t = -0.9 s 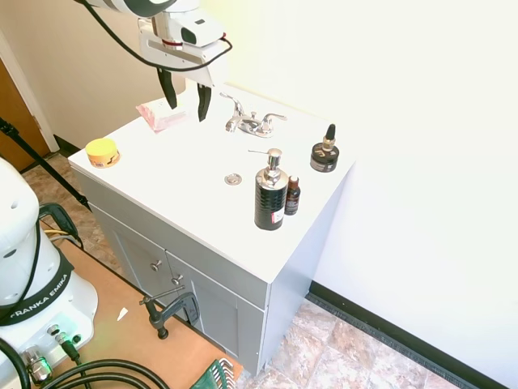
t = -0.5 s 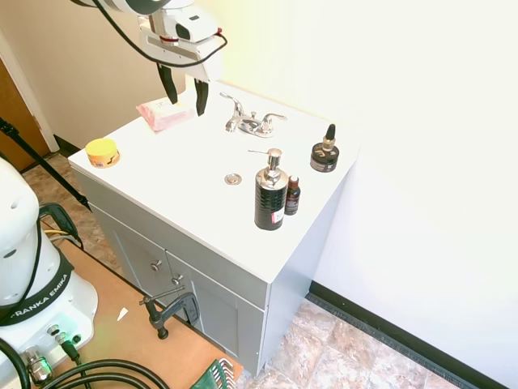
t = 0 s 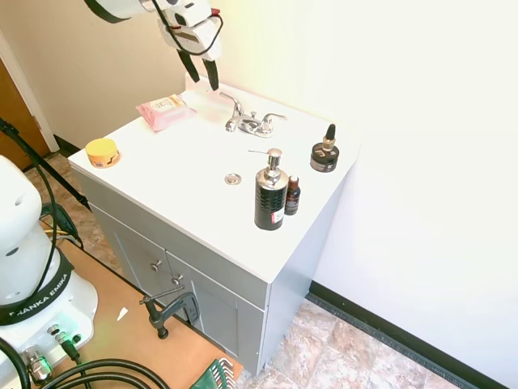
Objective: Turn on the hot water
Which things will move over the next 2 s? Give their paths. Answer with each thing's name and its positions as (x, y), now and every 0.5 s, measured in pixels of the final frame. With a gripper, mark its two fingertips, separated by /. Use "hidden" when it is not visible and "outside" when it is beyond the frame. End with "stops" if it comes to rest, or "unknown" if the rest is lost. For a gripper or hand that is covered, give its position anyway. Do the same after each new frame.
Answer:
black two-finger gripper: (197, 82)/(215, 90) (216, 83)/(234, 89) (220, 91)/(237, 95) (222, 98)/(239, 102) (224, 104)/(240, 107)

